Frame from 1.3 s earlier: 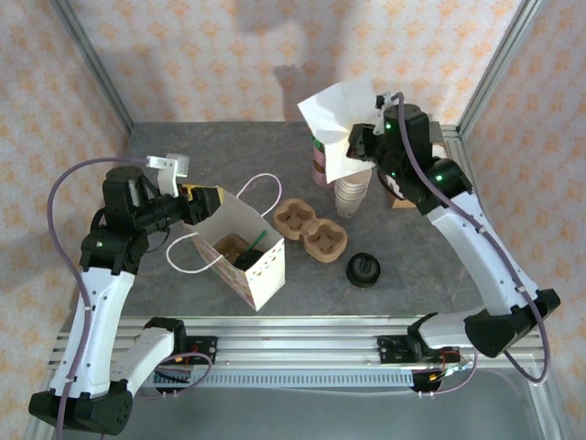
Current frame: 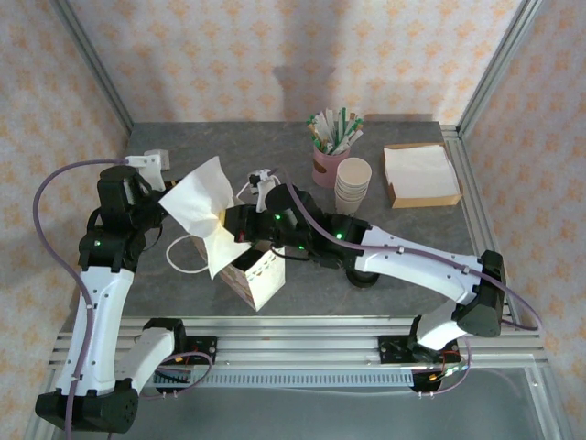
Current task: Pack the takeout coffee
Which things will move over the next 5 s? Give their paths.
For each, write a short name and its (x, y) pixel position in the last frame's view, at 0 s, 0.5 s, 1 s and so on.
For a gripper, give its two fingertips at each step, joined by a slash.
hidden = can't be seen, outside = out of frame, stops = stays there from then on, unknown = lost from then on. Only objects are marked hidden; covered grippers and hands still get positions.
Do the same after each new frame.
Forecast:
white paper napkin: (207, 213) (215, 214) (224, 215) (229, 216) (219, 214) (214, 214) (216, 222) (220, 230) (221, 232) stops
robot's left gripper: (183, 183)/(200, 181) (183, 183)/(200, 181) (183, 183)/(200, 181) (185, 183)/(202, 181) (174, 183)/(192, 180) stops
robot's right gripper: (223, 215)/(223, 215) (240, 215)/(241, 215) (245, 219)/(245, 219) (242, 229)/(242, 229) (230, 225)/(230, 225) (225, 224)/(225, 224) (228, 234)/(228, 234) (231, 242)/(231, 242) (234, 245)/(234, 245) stops

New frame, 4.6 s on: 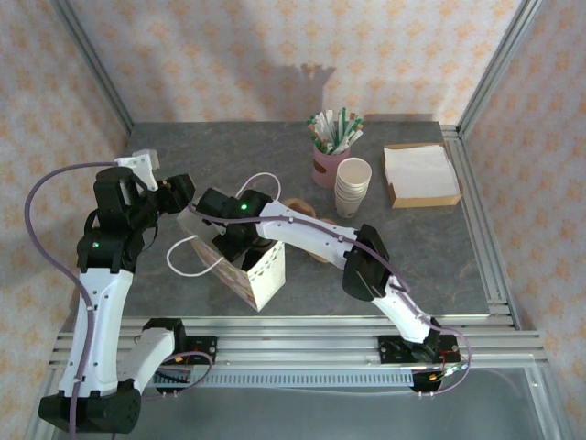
white paper napkin: (221, 235) (219, 236) (221, 228) (224, 221) (226, 220) stops
patterned paper bag: (236, 247) (234, 247) (237, 238) (239, 233) stops
robot's left gripper: (171, 182)/(189, 178) (169, 182)/(187, 178) (161, 184)/(180, 179) (162, 184)/(181, 179) (171, 183)/(189, 178) (171, 183)/(194, 177) (126, 197)/(160, 180) (114, 212)/(140, 185) (139, 221)/(170, 204) (153, 214)/(185, 204) (171, 211)/(202, 205)
robot's right gripper: (234, 248)/(234, 248) (227, 247)/(233, 243) (219, 236)/(230, 228) (216, 230)/(228, 222) (218, 215)/(233, 204) (239, 192)/(262, 177) (402, 150)/(435, 156) (425, 189)/(454, 204) (414, 200)/(446, 214) (403, 205)/(433, 215) (403, 201)/(434, 212)

